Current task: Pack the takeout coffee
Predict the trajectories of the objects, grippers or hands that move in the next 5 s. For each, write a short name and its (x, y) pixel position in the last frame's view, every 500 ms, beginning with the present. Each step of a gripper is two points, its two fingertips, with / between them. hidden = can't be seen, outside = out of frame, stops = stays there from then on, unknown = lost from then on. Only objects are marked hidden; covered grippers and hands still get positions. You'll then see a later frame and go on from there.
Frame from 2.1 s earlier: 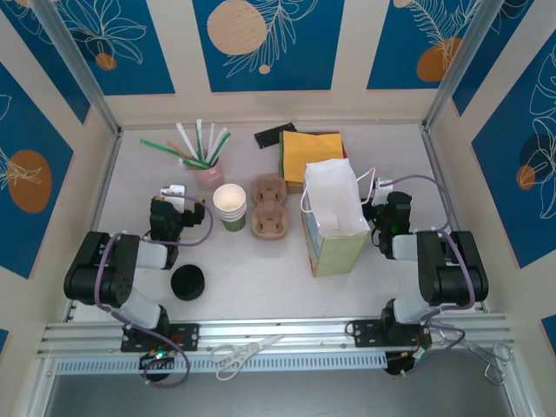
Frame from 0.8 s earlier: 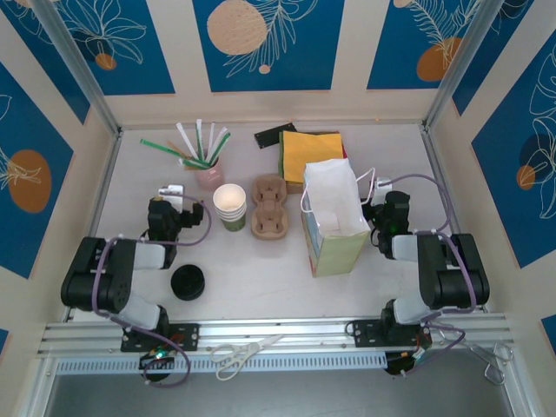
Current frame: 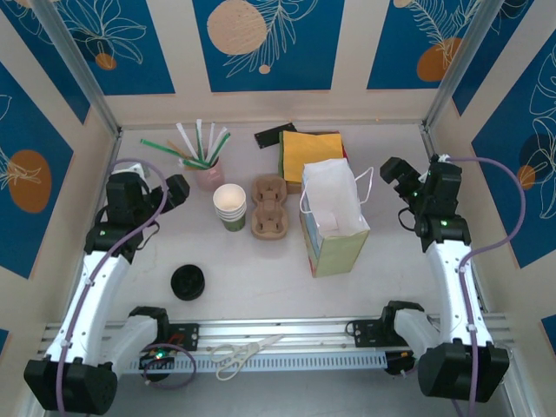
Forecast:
light green paper bag: (335, 217) (335, 217) (335, 217) (339, 214) (358, 198) (382, 182) (386, 146) stops
robot's left gripper: (152, 196)/(180, 182) (173, 207)/(202, 194) (178, 205)/(208, 195) (182, 201)/(212, 195) (182, 201)/(212, 195) (184, 202)/(215, 197) (185, 201)/(216, 196) (185, 201)/(216, 196) (196, 202)/(220, 197) (209, 194)/(221, 193) (213, 199)/(217, 199)
robot's right gripper: (391, 165)/(414, 185) (343, 157)/(374, 166) (338, 184)/(369, 185) (352, 208)/(362, 209) (391, 200)/(391, 200) (407, 180)/(407, 180) (408, 143)/(411, 145) (399, 135)/(426, 150) (351, 166)/(386, 170) (296, 205)/(330, 199) (295, 202)/(329, 196)

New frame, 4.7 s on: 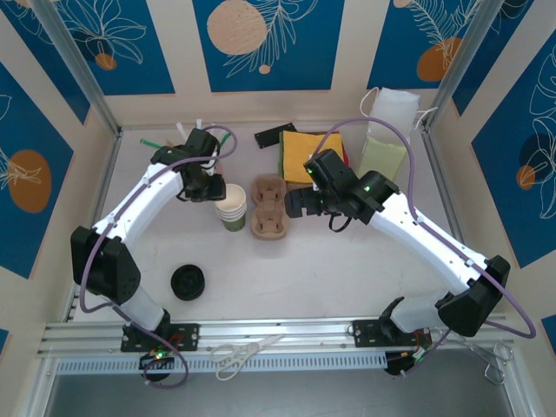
robot's left gripper: (211, 197)/(220, 197) (214, 199)/(217, 199) (215, 195)/(215, 195) (210, 192)/(210, 192) (205, 196)/(205, 196) (205, 198)/(205, 198) (206, 198)/(206, 198) (206, 200)/(206, 200) (206, 200)/(206, 200) (207, 199)/(207, 199) (205, 195)/(205, 195)
robot's right gripper: (294, 204)/(328, 197) (295, 202)/(329, 196) (297, 204)/(330, 198) (297, 204)/(330, 198) (292, 204)/(325, 198) (263, 195)/(288, 196) (232, 185)/(247, 194) (226, 187)/(240, 198) stops

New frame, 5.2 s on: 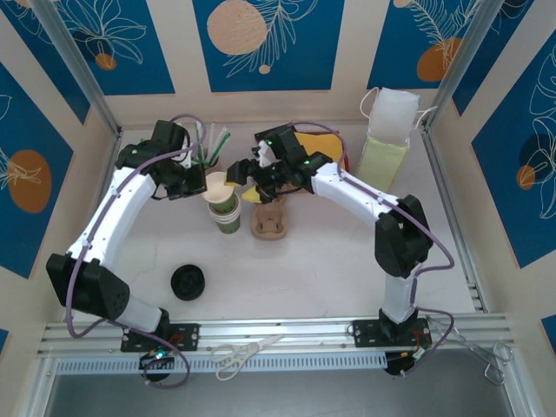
green paper cup: (220, 192) (217, 181) (250, 216) (283, 252) stops
black cup lid: (188, 281) (188, 281) (188, 281) (188, 281) (188, 281) (188, 281) (188, 281) (188, 281) (187, 280) (186, 279) (195, 254)
robot's left gripper: (202, 190)/(202, 190) (200, 180)/(200, 180) (239, 224)/(239, 224) (268, 246)/(268, 246) (270, 251)/(270, 251) (262, 248)/(274, 249) (204, 241)/(224, 238) (191, 267)/(201, 265) (198, 274)/(206, 273) (200, 275)/(201, 275) (205, 245)/(205, 245)
robot's right gripper: (227, 183)/(244, 196) (273, 167)/(294, 182) (314, 184)/(335, 200) (316, 190)/(337, 207) (313, 194)/(335, 210) (306, 197)/(329, 212) (281, 197)/(306, 205) (272, 200)/(298, 206) stops

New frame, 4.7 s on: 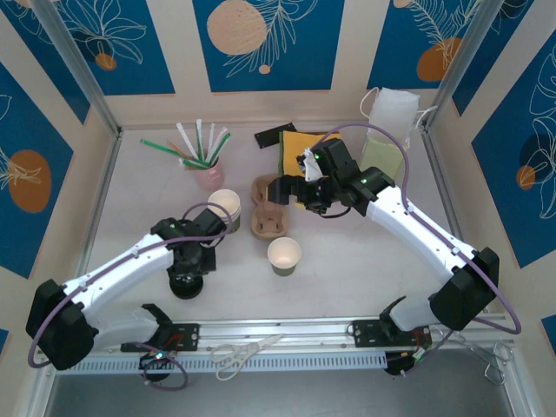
black cup lid: (186, 279) (202, 238) (230, 205) (256, 180) (274, 164) (275, 162) (275, 162) (275, 162) (275, 161) (278, 162) (285, 178)
robot's left gripper: (200, 269)/(200, 269) (214, 231)/(214, 231) (241, 202)/(241, 202) (265, 173)/(265, 173) (275, 158)/(275, 158) (276, 157)/(276, 157) (276, 157)/(276, 157) (276, 157)/(276, 157) (275, 155)/(275, 155) (275, 157)/(275, 156) (255, 177)/(265, 172)
robot's right gripper: (270, 198)/(296, 204) (271, 195)/(297, 202) (265, 195)/(291, 205) (290, 158)/(304, 176) (291, 149)/(297, 171) (281, 147)/(285, 173) (280, 148)/(282, 175) (278, 147)/(279, 172) (276, 146)/(276, 170) (277, 148)/(278, 171) (286, 166)/(291, 186)

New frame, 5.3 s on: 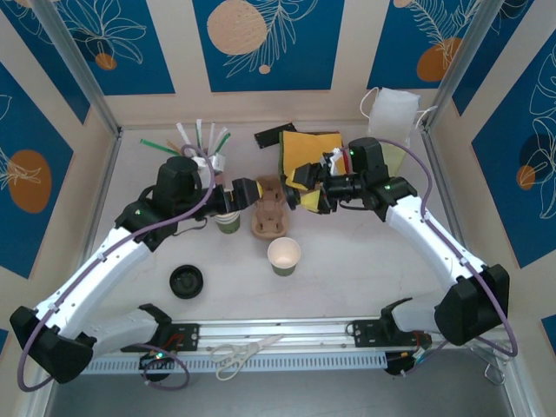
black cup lid: (289, 192) (288, 229) (284, 251) stops
robot's left gripper: (238, 198)/(260, 191) (226, 224)/(256, 221) (204, 233)/(235, 228) (197, 237)/(229, 232) (196, 237)/(228, 232) (197, 237)/(228, 232) (197, 237)/(228, 232) (197, 237)/(228, 232) (197, 237)/(228, 232) (197, 238)/(229, 233) (211, 241)/(240, 236)
robot's right gripper: (288, 183)/(298, 199) (283, 226)/(302, 229) (279, 253)/(299, 244) (275, 255)/(295, 242) (276, 255)/(295, 242) (278, 256)/(297, 243) (278, 256)/(297, 242) (277, 256)/(297, 242) (277, 257)/(297, 243) (275, 258)/(298, 242) (277, 243)/(302, 233)

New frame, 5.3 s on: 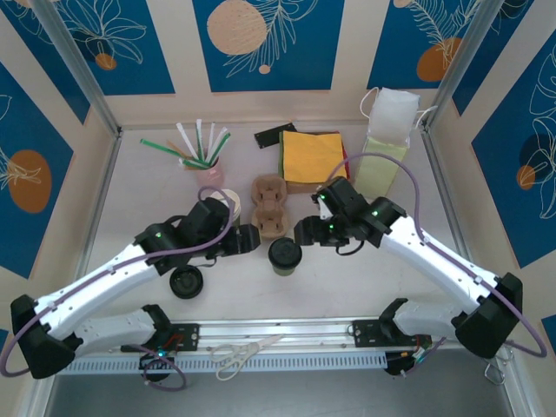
robot's left gripper: (234, 242)/(256, 238) (260, 252)/(276, 250) (265, 253)/(279, 252) (264, 254)/(278, 253) (265, 255)/(277, 254) (266, 255)/(277, 255) (262, 254)/(275, 254) (264, 252)/(272, 252) stops
robot's right gripper: (299, 237)/(318, 237) (301, 243)/(315, 246) (297, 246)/(310, 249) (293, 250)/(305, 253) (292, 254)/(304, 256) (293, 254)/(303, 256) (290, 244)/(302, 246) (290, 240)/(302, 242) (289, 241)/(300, 242) stops

